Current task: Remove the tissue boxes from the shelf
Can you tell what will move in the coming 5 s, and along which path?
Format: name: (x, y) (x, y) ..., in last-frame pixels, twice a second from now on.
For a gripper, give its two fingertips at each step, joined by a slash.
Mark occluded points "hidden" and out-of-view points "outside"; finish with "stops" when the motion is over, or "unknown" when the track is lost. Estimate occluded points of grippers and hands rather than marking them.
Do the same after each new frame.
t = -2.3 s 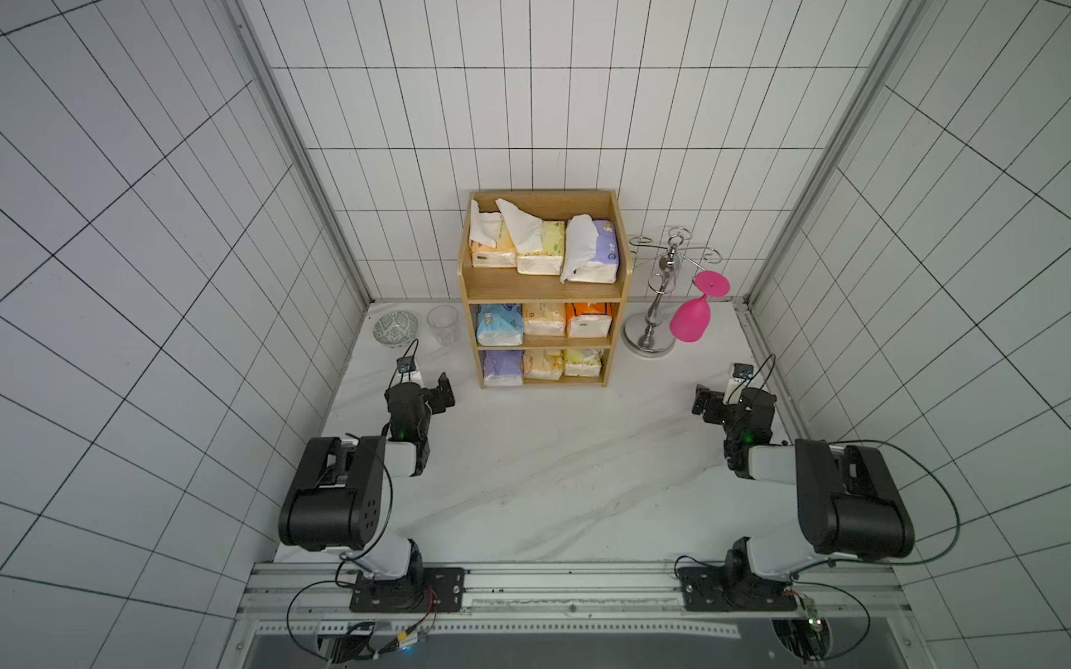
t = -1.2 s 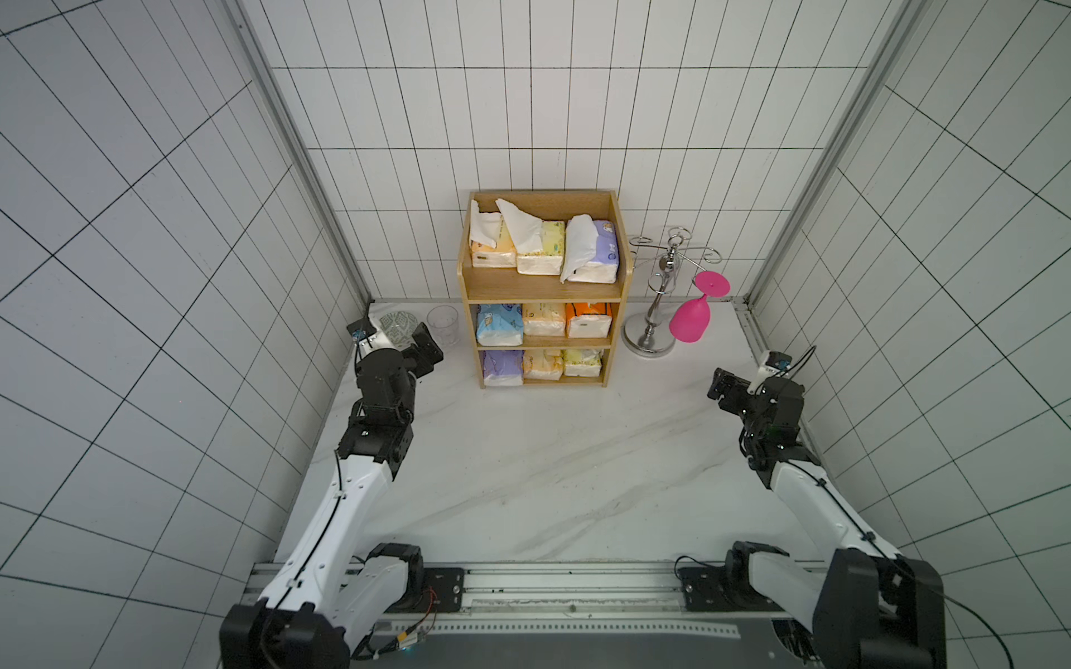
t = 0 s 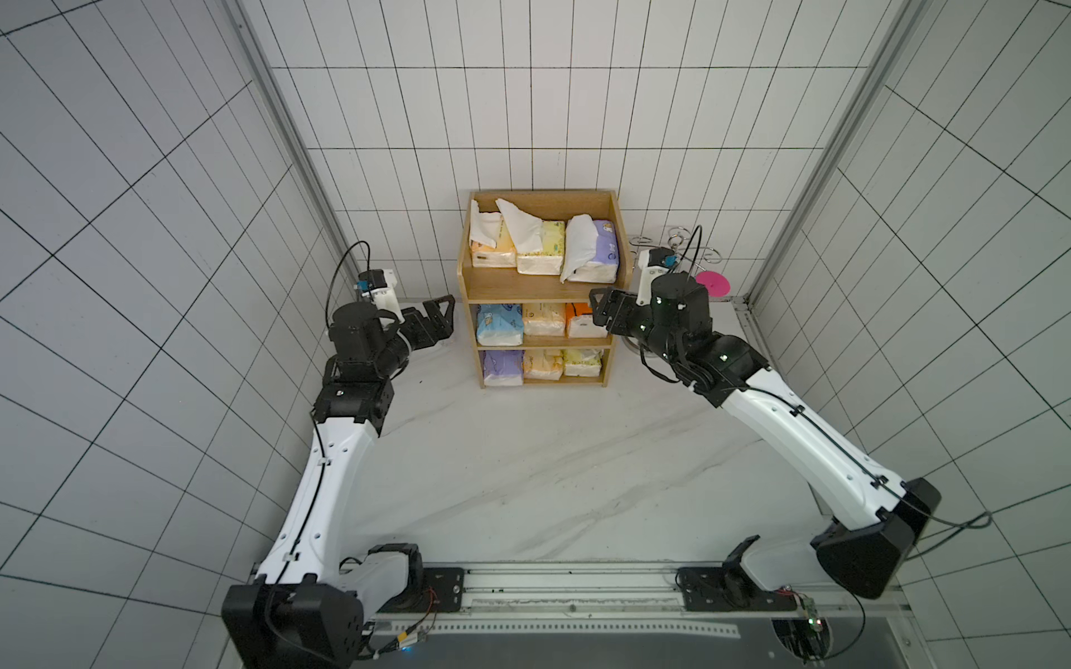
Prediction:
purple tissue pack: (591, 253) (591, 252) (590, 249) (590, 245) (591, 244) (591, 243) (589, 238) (587, 235) (591, 249) (597, 272) (604, 292)
robot's left gripper: (417, 310)/(453, 299) (419, 310)/(455, 302) (424, 311)/(458, 304) (427, 310)/(460, 305) (429, 311)/(462, 305) (438, 310)/(468, 306) (444, 310)/(474, 307) (448, 310)/(477, 308) (448, 310)/(477, 308) (470, 318)/(499, 318) (514, 343)/(537, 345)
robot's right gripper: (591, 293)/(625, 300) (580, 264)/(615, 276) (575, 262)/(602, 272) (595, 267)/(597, 267) (574, 272)/(606, 279) (570, 249)/(606, 257) (573, 233)/(611, 245) (587, 236)/(597, 240) (599, 253)/(601, 253) (614, 283)/(616, 283) (619, 302)/(621, 302)

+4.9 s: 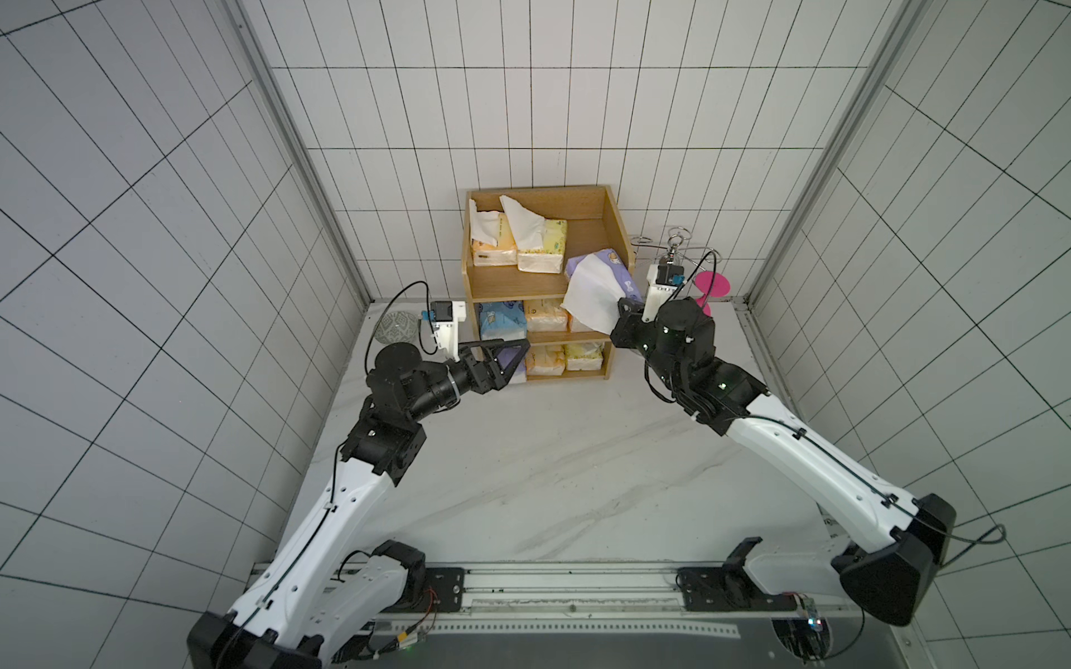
purple tissue pack: (604, 288) (602, 309) (589, 380) (577, 451) (578, 467) (566, 461) (547, 453) (547, 453) (539, 451) (515, 448) (514, 448)
robot's left gripper: (502, 341)/(526, 342) (551, 352)/(575, 356) (555, 396)/(583, 402) (498, 427)/(527, 431) (502, 449)/(533, 448) (498, 453)/(529, 449) (470, 460)/(503, 454) (470, 458)/(507, 452) (465, 456)/(500, 447) (449, 457)/(485, 446) (461, 441)/(495, 427)
robot's right gripper: (621, 301)/(622, 301) (618, 325)/(620, 325) (609, 386)/(611, 386) (593, 461)/(597, 459) (614, 467)/(641, 462) (598, 482)/(622, 479) (571, 467)/(595, 463) (591, 451)/(613, 452) (556, 456)/(577, 454) (534, 460)/(554, 456) (550, 439)/(568, 438)

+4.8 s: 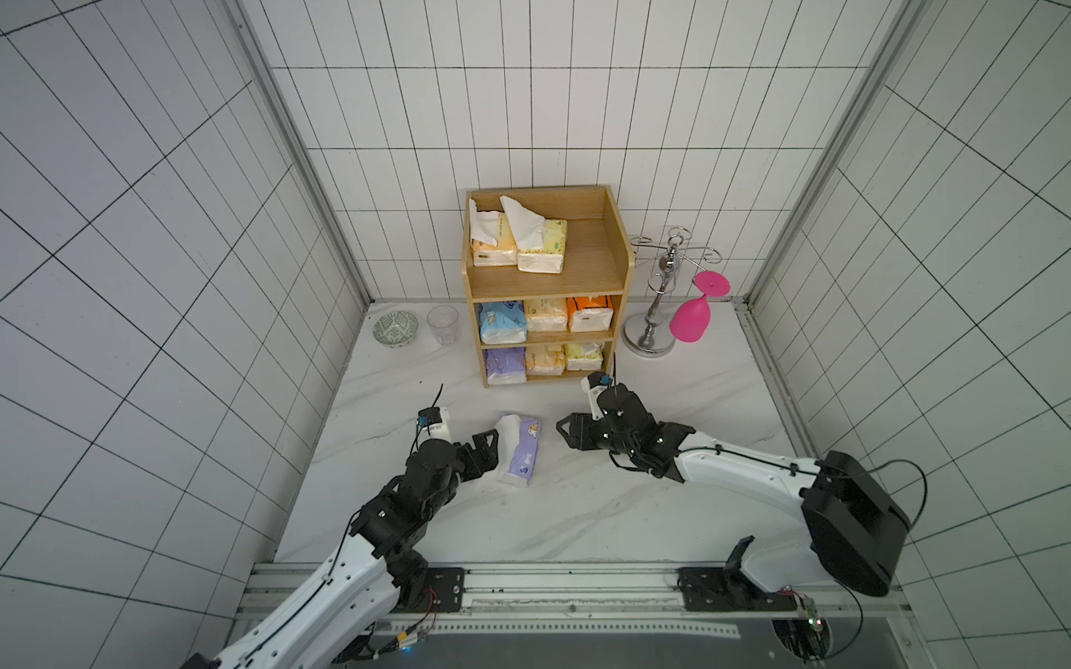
yellow tissue pack: (542, 246) (542, 246) (542, 246) (542, 246) (542, 246) (542, 245) (549, 250) (561, 295) (567, 379) (572, 433) (571, 444)
robot's left gripper: (460, 445)/(496, 433) (453, 431)/(484, 414) (451, 421)/(482, 404) (468, 417)/(497, 403) (473, 418)/(502, 406) (476, 420)/(506, 409) (477, 418)/(506, 409) (482, 418)/(509, 409) (480, 424)/(507, 416) (468, 441)/(497, 430) (462, 444)/(493, 432)
robot's right gripper: (555, 428)/(574, 427) (532, 437)/(547, 438) (531, 419)/(549, 420) (571, 286)/(598, 286) (550, 269)/(578, 268) (543, 260)/(570, 259) (553, 260)/(555, 259) (583, 303)/(585, 302) (589, 397)/(590, 396) (588, 463)/(591, 461) (589, 465)/(608, 456)

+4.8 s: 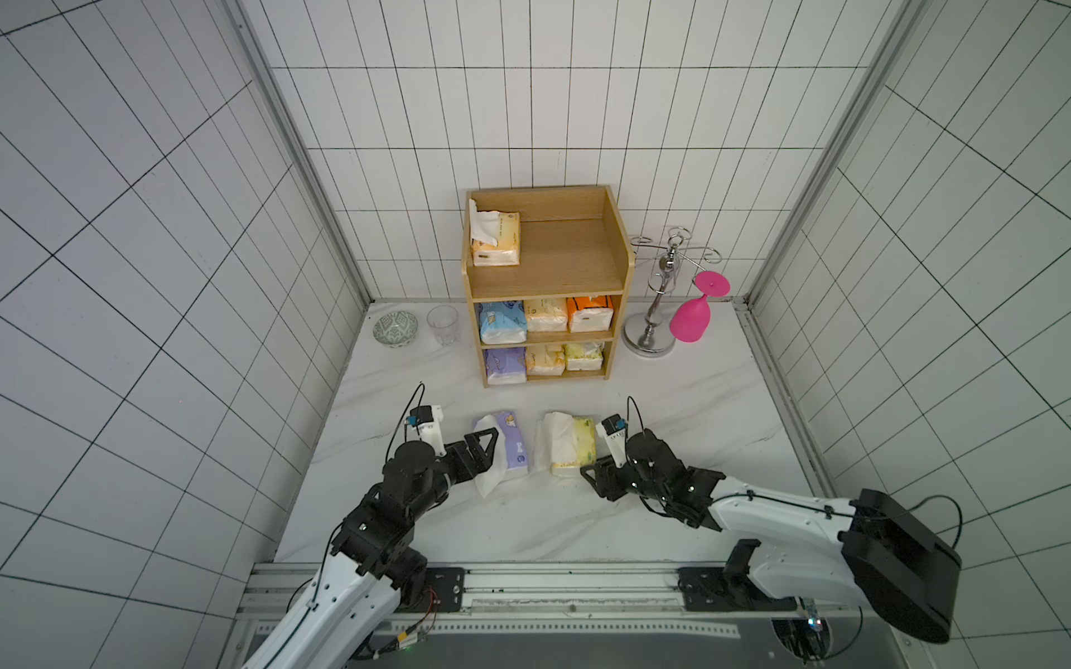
yellow tissue pack: (571, 443) (571, 445) (564, 437) (558, 431) (555, 433) (543, 439) stops
robot's left gripper: (466, 444)/(496, 432) (459, 445)/(491, 432) (459, 448)/(490, 434) (464, 454)/(495, 440) (463, 448)/(492, 433) (462, 449)/(492, 434) (469, 415)/(499, 403) (468, 370)/(499, 360) (464, 370)/(494, 359) (467, 378)/(497, 367) (466, 378)/(495, 368)
robot's right gripper: (580, 472)/(597, 463) (607, 455)/(629, 450) (588, 459)/(609, 460) (564, 454)/(584, 453) (582, 426)/(604, 428) (551, 421)/(570, 421) (566, 394)/(587, 389) (572, 330)/(596, 324) (563, 286)/(589, 284) (533, 267)/(557, 267) (513, 253)/(537, 254)

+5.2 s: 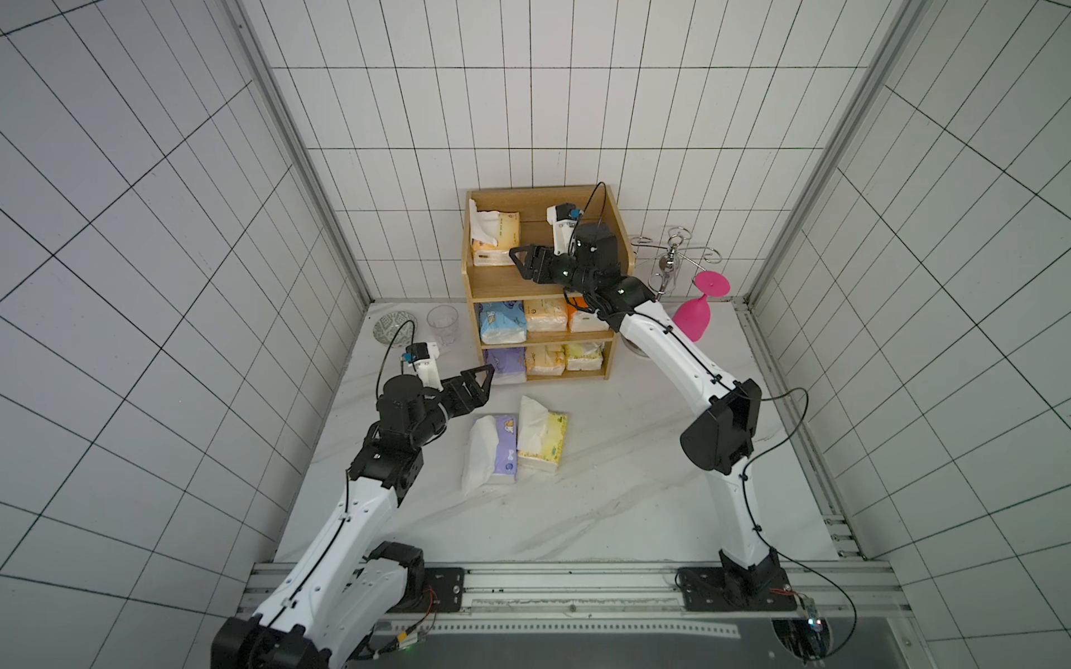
light orange tissue pack: (495, 239) (495, 239) (495, 239) (517, 266) (519, 269) (517, 269) (517, 275) (569, 353) (611, 441) (611, 458) (611, 458)
robot's left gripper: (462, 378)/(492, 368) (459, 379)/(489, 368) (458, 382)/(487, 371) (463, 382)/(488, 372) (467, 364)/(489, 354) (470, 367)/(491, 358) (472, 372)/(493, 363) (485, 393)/(508, 385) (481, 417)/(507, 408) (481, 425)/(509, 414) (456, 426)/(487, 413)
robot's right gripper: (512, 251)/(534, 252) (511, 249)/(525, 249) (514, 248)/(515, 248) (543, 276)/(548, 276) (542, 279)/(567, 278) (527, 281)/(550, 279) (536, 282)/(540, 282) (593, 365)/(597, 364) (635, 456)/(638, 455) (624, 473)/(646, 473) (620, 465)/(643, 465)

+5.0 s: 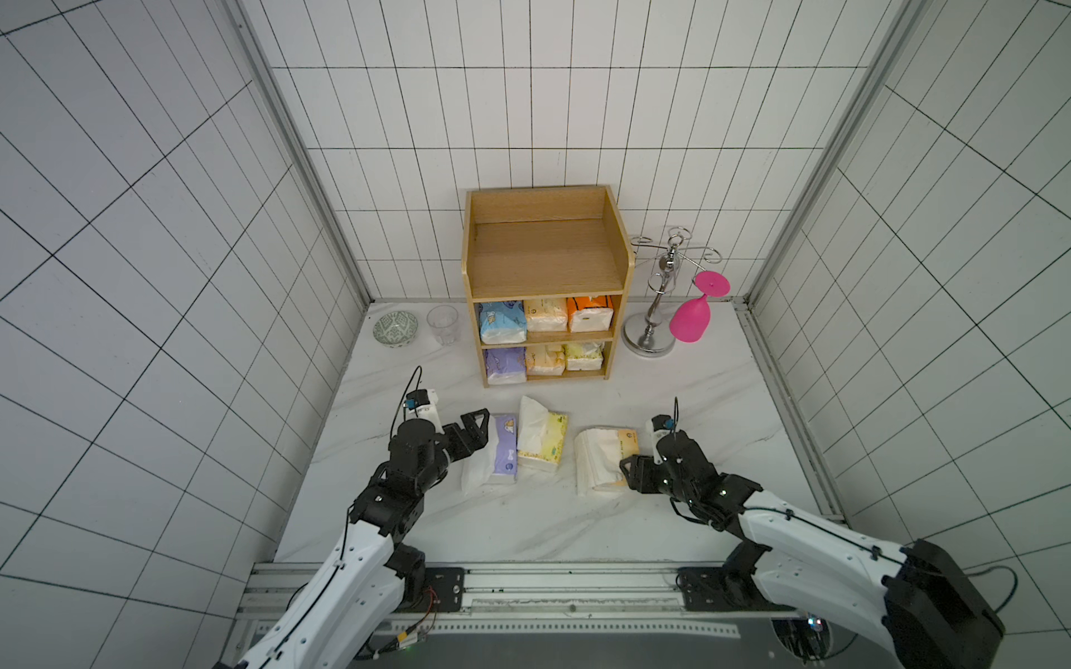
light orange tissue pack: (611, 458) (582, 445) stops
blue tissue pack: (504, 321) (504, 321) (504, 321) (504, 321) (504, 321) (504, 322) (505, 324) (511, 338) (513, 345) (517, 352) (525, 355)
robot's left gripper: (456, 426)/(487, 413) (467, 433)/(496, 419) (467, 424)/(496, 413) (445, 401)/(472, 385) (434, 406)/(461, 388) (428, 404)/(456, 386) (434, 405)/(461, 389) (450, 402)/(472, 387) (477, 378)/(494, 367) (502, 373)/(517, 363) (515, 368)/(519, 365)
robot's right gripper: (620, 465)/(643, 465) (584, 445)/(601, 445) (593, 416)/(612, 416) (554, 357)/(570, 360) (522, 338)/(537, 342) (512, 330)/(524, 332) (522, 338)/(524, 338) (537, 358)/(538, 358) (537, 364)/(538, 364) (542, 373)/(543, 372) (544, 380)/(545, 379)

